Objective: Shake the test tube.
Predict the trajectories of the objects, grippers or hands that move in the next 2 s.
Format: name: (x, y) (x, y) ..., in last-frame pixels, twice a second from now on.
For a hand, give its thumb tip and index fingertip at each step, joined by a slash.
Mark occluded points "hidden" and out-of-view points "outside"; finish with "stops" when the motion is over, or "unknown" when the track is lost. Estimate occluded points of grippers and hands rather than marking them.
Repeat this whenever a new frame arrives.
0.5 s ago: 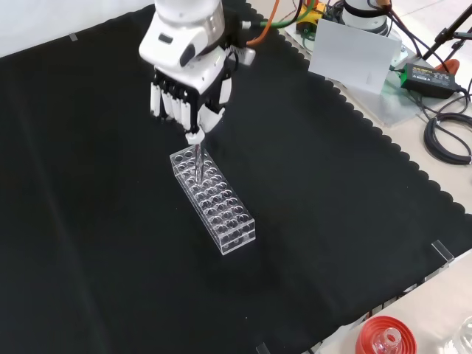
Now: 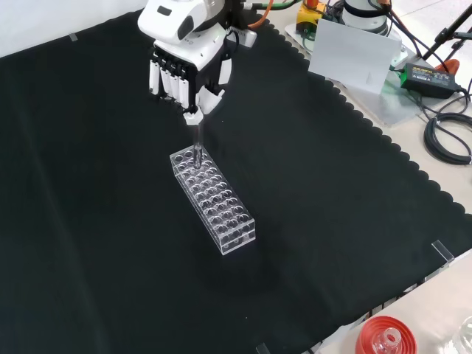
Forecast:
clear test tube: (197, 139) (225, 155) (241, 164) (191, 128) (195, 131)
white five-fingered robot hand: (194, 119)/(192, 114) (221, 132)/(218, 127) (237, 139)/(233, 133) (185, 110)/(184, 106) (190, 113)/(188, 108)

